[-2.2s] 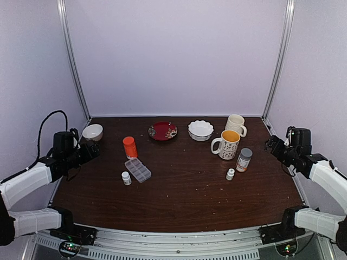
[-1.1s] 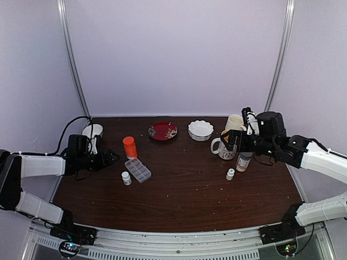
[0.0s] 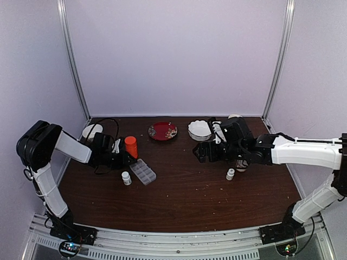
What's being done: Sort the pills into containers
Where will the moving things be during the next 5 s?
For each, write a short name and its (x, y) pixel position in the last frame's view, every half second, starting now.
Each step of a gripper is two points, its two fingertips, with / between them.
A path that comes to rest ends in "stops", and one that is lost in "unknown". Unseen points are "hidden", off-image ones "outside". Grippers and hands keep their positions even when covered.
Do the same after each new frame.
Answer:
orange pill bottle: (131, 148) (151, 155) stops
clear plastic pill organizer: (143, 172) (165, 186) (165, 185) (165, 185) (165, 185) (169, 183) (180, 178) (191, 173) (194, 175) (197, 177) (197, 177)
small white pill bottle: (126, 178) (134, 183) stops
robot's left gripper: (134, 163)/(137, 162) (157, 174)/(160, 173) (147, 161)/(154, 160) (125, 134)/(142, 140) (128, 136)/(144, 144) (127, 134)/(142, 142) (131, 134)/(145, 145) (145, 141)/(151, 157) (151, 140)/(152, 158) (159, 146)/(159, 162) (159, 150)/(158, 164)
robot's right gripper: (193, 152)/(213, 148) (180, 161)/(200, 156) (166, 176)/(186, 169) (158, 184)/(179, 177) (158, 191)/(178, 182) (160, 192)/(176, 185) (171, 186)/(186, 180) (186, 181)/(202, 175) (190, 182)/(206, 177) (193, 184)/(209, 180) (192, 184)/(207, 181)

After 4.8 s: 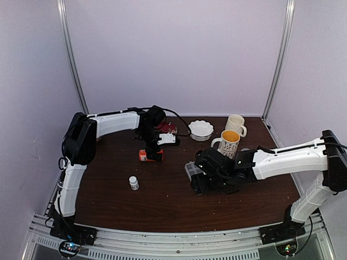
orange pill bottle: (151, 155) (151, 153) (152, 137) (147, 137) (144, 136) (147, 139) (152, 144) (155, 148) (157, 151) (159, 154) (168, 155)
clear plastic pill organizer: (197, 177) (197, 177) (196, 178) (195, 182) (196, 189) stops
robot's left gripper: (161, 146)/(160, 162) (159, 151)/(158, 160) (159, 132)/(161, 142) (150, 130)/(156, 139) (143, 126)/(151, 133) (146, 128)/(152, 136) (152, 133)/(157, 141) (157, 139)/(162, 147) (160, 141)/(163, 150) (162, 145)/(165, 155) (163, 141)/(167, 157)
robot's right gripper: (192, 185)/(208, 181) (192, 184)/(207, 180) (191, 185)/(206, 181) (190, 187)/(205, 183) (186, 192)/(207, 186) (178, 178)/(198, 173) (161, 143)/(181, 142) (149, 140)/(169, 138) (153, 141)/(170, 139) (153, 146)/(170, 142) (158, 148)/(170, 145)

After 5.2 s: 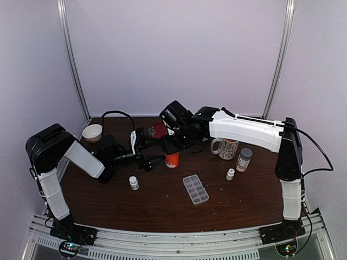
orange pill bottle: (172, 155) (192, 153) (190, 152) stops
clear plastic pill organizer: (196, 189) (196, 189) (196, 189) (196, 189) (195, 189) (187, 191) (181, 192) stops
robot's left gripper: (159, 140)/(165, 157) (145, 130)/(155, 146) (117, 126)/(135, 133) (120, 138)/(138, 141) (151, 163)/(166, 166) (159, 172)/(174, 173) (163, 181)/(173, 182) (167, 191)/(175, 191) (173, 190)/(176, 190) (174, 188)/(175, 188) (175, 187)/(175, 187)
robot's right gripper: (166, 148)/(177, 144) (185, 148)/(196, 145) (178, 144)/(196, 140) (186, 147)/(203, 142) (203, 187)/(216, 184) (182, 198)/(194, 196) (181, 194)/(192, 194) (186, 193)/(196, 195) (185, 191)/(195, 193) (184, 192)/(193, 194) (183, 190)/(192, 194)

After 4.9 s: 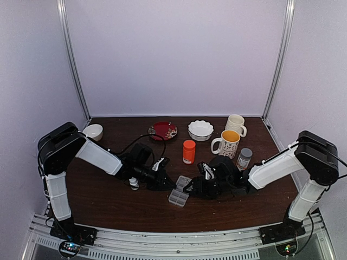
clear plastic pill organizer: (181, 191) (182, 189) (184, 187) (184, 186) (183, 183) (183, 178) (184, 176) (187, 177) (187, 178) (187, 179) (187, 180)
robot's left gripper: (174, 188)/(175, 187) (176, 185)/(176, 185) (177, 184)/(177, 183) (177, 184)/(178, 183) (174, 186)/(179, 180) (179, 178)/(181, 176) (180, 176)/(181, 174) (182, 177)/(183, 175) (183, 178)/(183, 176) (181, 176)/(183, 175) (179, 180)/(182, 179)
robot's right gripper: (184, 190)/(192, 194) (183, 189)/(192, 193) (188, 188)/(194, 193) (186, 185)/(189, 190) (187, 183)/(189, 185) (187, 179)/(189, 181) (187, 178)/(189, 180) (187, 175)/(189, 179) (190, 178)/(191, 180) (189, 177)/(191, 179) (191, 181)/(196, 184)

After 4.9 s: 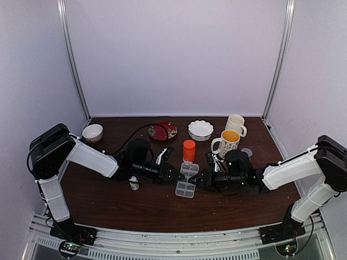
clear plastic pill organizer: (187, 180) (186, 182) (184, 184) (186, 182) (187, 182) (186, 182) (186, 183) (188, 186) stops
robot's left gripper: (181, 179)/(183, 178) (178, 182)/(180, 181) (178, 183)/(180, 182) (181, 181)/(183, 180) (180, 182)/(183, 180) (180, 181)/(182, 180) (180, 181)/(182, 180) (180, 182)/(182, 180) (171, 186)/(182, 183) stops
robot's right gripper: (190, 180)/(194, 183) (190, 180)/(196, 185) (190, 185)/(196, 189) (191, 181)/(195, 186) (193, 183)/(196, 186) (194, 184)/(196, 186) (195, 184)/(196, 185) (196, 185)/(196, 185) (197, 188)/(197, 188) (192, 182)/(194, 183) (186, 180)/(190, 183)

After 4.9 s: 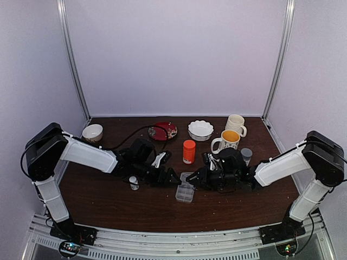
clear plastic pill organizer: (186, 187) (186, 187) (186, 187) (186, 187) (185, 187) (184, 186) (183, 187) (183, 187) (182, 187) (180, 186) (177, 186)
robot's left gripper: (169, 185)/(181, 183) (171, 181)/(188, 184) (175, 179)/(194, 184) (171, 184)/(187, 187) (172, 184)/(187, 184) (176, 182)/(190, 181) (178, 181)/(191, 180) (175, 173)/(193, 178) (171, 175)/(188, 183) (163, 180)/(179, 188) (149, 179)/(165, 185)
robot's right gripper: (186, 180)/(190, 182) (193, 180)/(197, 183) (200, 181)/(200, 181) (197, 179)/(197, 179) (194, 178)/(194, 178) (190, 180)/(190, 180) (189, 180)/(189, 181) (186, 176)/(189, 180) (184, 174)/(189, 180) (184, 174)/(189, 180) (186, 177)/(190, 180)

